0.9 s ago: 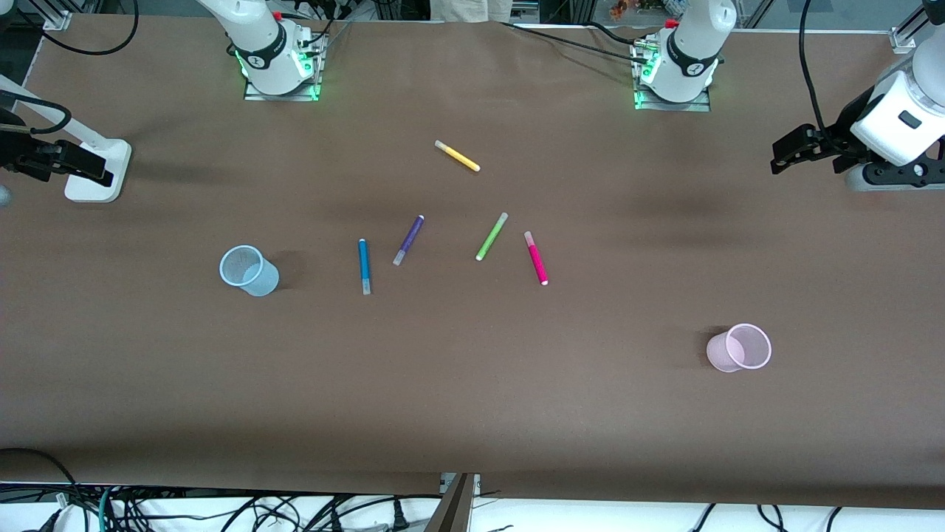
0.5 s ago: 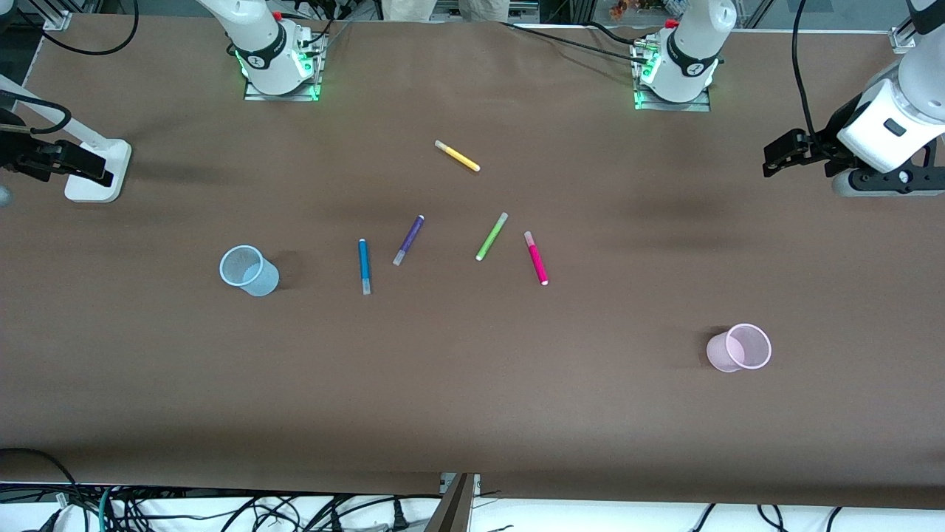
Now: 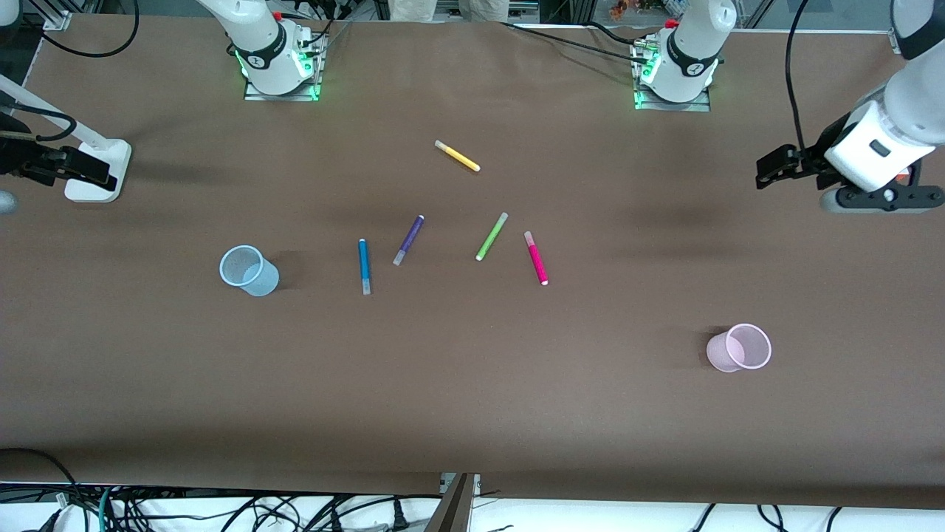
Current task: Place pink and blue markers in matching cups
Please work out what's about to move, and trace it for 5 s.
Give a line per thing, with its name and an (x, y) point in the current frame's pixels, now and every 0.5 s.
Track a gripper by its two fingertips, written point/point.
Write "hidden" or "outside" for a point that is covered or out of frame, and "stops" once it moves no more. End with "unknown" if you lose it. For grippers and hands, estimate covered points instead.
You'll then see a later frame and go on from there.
blue marker: (365, 266) (365, 266) (365, 266) (365, 266) (365, 266) (365, 266) (363, 266) (355, 270) (307, 269) hidden (251, 269)
pink marker: (536, 259) (536, 259) (536, 259) (536, 259) (536, 259) (536, 259) (536, 260) hidden (648, 287) (712, 305) (745, 322)
robot's left gripper: (759, 184)/(815, 184) (674, 227)/(725, 232) (561, 256)/(604, 255) (521, 242)/(559, 237) (519, 245)/(545, 239) (523, 242)/(539, 238) (524, 241)/(531, 239) (534, 246)/(541, 243) (601, 257)/(609, 255) (709, 280)/(716, 276) (725, 305)/(728, 299)
robot's right gripper: (55, 181)/(112, 186) (100, 219)/(152, 222) (192, 267)/(240, 264) (274, 295)/(317, 292) (323, 297)/(363, 293) (339, 291)/(377, 286) (351, 289)/(368, 287) (356, 291)/(363, 290) (313, 301)/(320, 298) (275, 291)/(280, 285) (259, 283)/(262, 275)

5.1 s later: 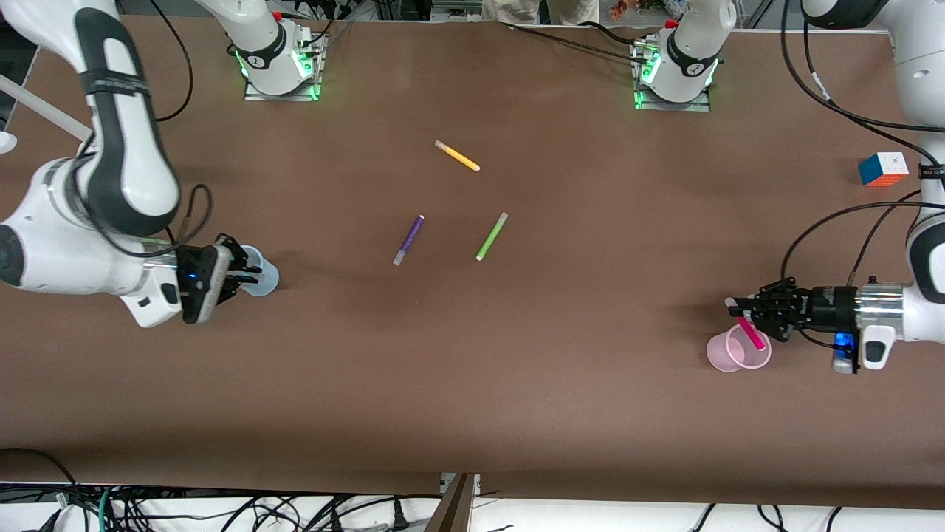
pink marker: (746, 325) (745, 342) (738, 349) stops
robot's left gripper: (730, 310)/(732, 304) (735, 333)/(734, 326) (755, 344)/(750, 318) (772, 327)/(776, 298) (769, 310)/(797, 296) (766, 288)/(815, 283) (786, 227)/(843, 224) (747, 164)/(808, 166) (760, 160)/(820, 160) stops
robot's right gripper: (255, 279)/(258, 272) (252, 278)/(253, 270) (256, 274)/(256, 266) (248, 277)/(248, 259) (214, 293)/(227, 252) (171, 289)/(201, 265) (174, 260)/(219, 259) (91, 209)/(147, 214) (47, 175)/(107, 182) stops

